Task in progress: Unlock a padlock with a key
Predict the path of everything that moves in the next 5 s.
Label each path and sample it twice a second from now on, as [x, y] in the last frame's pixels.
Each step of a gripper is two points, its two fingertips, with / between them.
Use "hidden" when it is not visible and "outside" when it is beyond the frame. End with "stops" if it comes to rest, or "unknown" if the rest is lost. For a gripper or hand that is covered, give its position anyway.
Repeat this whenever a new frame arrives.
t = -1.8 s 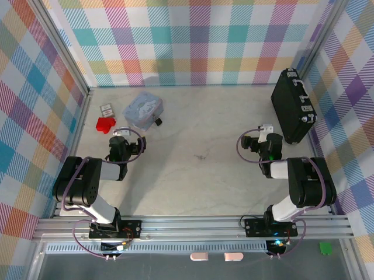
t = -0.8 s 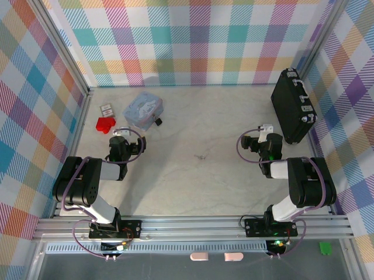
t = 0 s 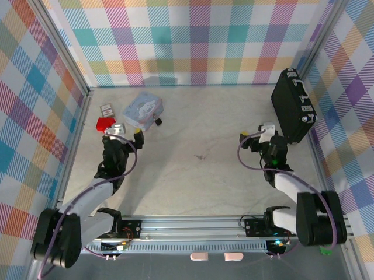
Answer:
small silver key: [200, 157] [200, 157] [200, 157] [200, 157] [200, 157] [200, 157] [200, 157] hidden hidden hidden [199, 147]
robot's left gripper: [113, 131]/[135, 129] [90, 146]/[110, 132] [114, 157]/[134, 149] [145, 165]/[165, 166] [145, 161]/[165, 164] [145, 161]/[165, 164] [146, 162]/[165, 164] [146, 162]/[165, 165] [145, 161]/[165, 164] [153, 158]/[170, 159] [179, 149]/[193, 166]
robot's right gripper: [246, 132]/[267, 129] [252, 121]/[271, 125] [233, 136]/[252, 140] [211, 156]/[229, 160] [199, 153]/[212, 156] [199, 154]/[207, 154] [200, 156]/[206, 156] [202, 155]/[203, 155] [204, 152]/[204, 152] [200, 143]/[200, 143] [202, 140]/[202, 140]

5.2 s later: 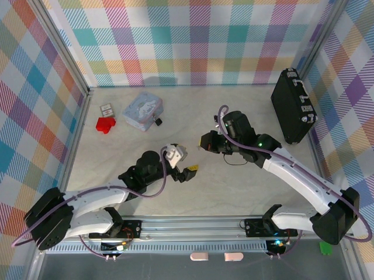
small silver key: [199, 146] [198, 148] [197, 148] [196, 149] [196, 148] [200, 135] [196, 144] [189, 160] [188, 165] stops
robot's left gripper: [185, 147]/[197, 163] [195, 145]/[200, 153] [197, 147]/[199, 152] [198, 150]/[199, 151] [198, 150]/[198, 150] [199, 141]/[199, 141] [183, 148]/[183, 149] [182, 161]/[182, 162] [183, 165]/[183, 165] stops
robot's right gripper: [201, 140]/[201, 140] [199, 141]/[199, 141] [199, 142]/[199, 142] [199, 141]/[200, 141] [201, 140]/[201, 140] [212, 142]/[222, 143] [213, 154]/[228, 147] [198, 167]/[201, 159] [195, 165]/[195, 161] [192, 165]/[192, 162] [190, 165]/[190, 163]

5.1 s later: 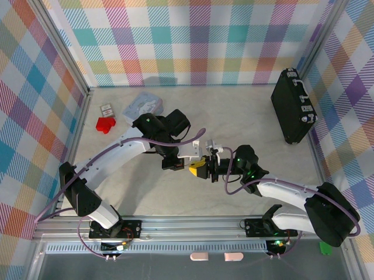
small silver key: [187, 166] [186, 166] [187, 164] [188, 164] [199, 174] [217, 191] [217, 191] [217, 191] [217, 191] [217, 191] hidden
robot's left gripper: [182, 166]/[182, 166] [181, 167]/[181, 167] [183, 165]/[183, 165] [183, 165]/[183, 165] [184, 155]/[185, 160] [175, 150]/[178, 153] [161, 163]/[168, 165] [159, 165]/[168, 166] [161, 164]/[169, 166] [161, 164]/[170, 166] [166, 162]/[174, 164]
robot's right gripper: [189, 166]/[190, 163] [187, 166]/[188, 162] [189, 163]/[190, 160] [190, 160]/[190, 160] [196, 156]/[196, 156] [206, 159]/[210, 158] [213, 179]/[219, 178] [214, 188]/[220, 185] [216, 190]/[220, 187] [215, 186]/[216, 186] [206, 173]/[206, 173]

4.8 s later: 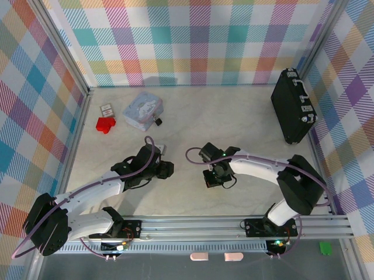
small silver key: hidden hidden hidden [188, 151] [188, 150] [189, 149] [189, 148] hidden hidden hidden [186, 170]
robot's left gripper: [163, 164]/[172, 165] [170, 159]/[177, 161] [180, 154]/[183, 156] [185, 153]/[187, 154] [186, 151]/[188, 152] [188, 152]/[188, 152] [188, 152]/[188, 152] [180, 164]/[181, 164] [166, 170]/[167, 170] [172, 180]/[172, 180] [181, 172]/[181, 172]
robot's right gripper: [212, 182]/[212, 182] [199, 158]/[199, 158] [195, 146]/[195, 146] [191, 144]/[191, 144] [190, 145]/[190, 145] [192, 146]/[192, 146] [197, 145]/[203, 146] [220, 147]/[228, 148] [213, 161]/[220, 162] [214, 161]/[220, 161] [199, 174]/[205, 171]

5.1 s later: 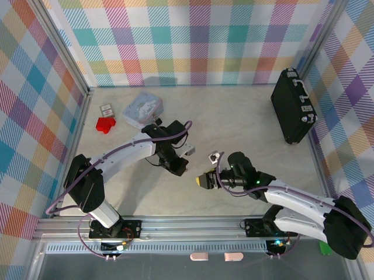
small silver key: [186, 170] [186, 170] [187, 171] [187, 171] [187, 171] [187, 171] [188, 171] [189, 170] [195, 167] [201, 164] [207, 163]
robot's left gripper: [182, 172]/[182, 173] [183, 173]/[183, 174] [182, 173]/[183, 174] [183, 175]/[183, 175] [183, 173]/[183, 174] [182, 173]/[182, 173] [183, 174]/[183, 174] [184, 175]/[184, 175] [182, 173]/[183, 174] [162, 144]/[171, 148] [150, 133]/[161, 131]
robot's right gripper: [197, 176]/[203, 172] [188, 174]/[194, 169] [187, 172]/[192, 168] [187, 168]/[191, 165] [192, 165]/[196, 162] [192, 172]/[194, 167] [190, 172]/[191, 168] [188, 171]/[189, 169] [189, 169]/[189, 169] [204, 162]/[204, 161] [212, 158]/[212, 158]

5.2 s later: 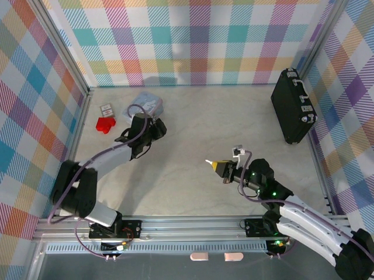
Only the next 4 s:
small silver key: [210, 162] [213, 165] [217, 168] [220, 171] [220, 173] [219, 172] stops
light blue tin box: [143, 110] [143, 110] [142, 109] [143, 109] [148, 111] [164, 125] [179, 138] [189, 146] [190, 145]
robot's left gripper: [153, 129]/[162, 125] [154, 125]/[162, 120] [155, 120]/[162, 116] [158, 117]/[160, 116] [163, 125]/[165, 125] [182, 143]/[183, 142] [188, 164]/[191, 165] [181, 164]/[188, 165] [187, 160]/[191, 161]
robot's right gripper: [215, 161]/[215, 161] [222, 165]/[222, 165] [224, 169]/[224, 169] [225, 170]/[225, 170] [224, 172]/[224, 172] [220, 173]/[220, 173] stops

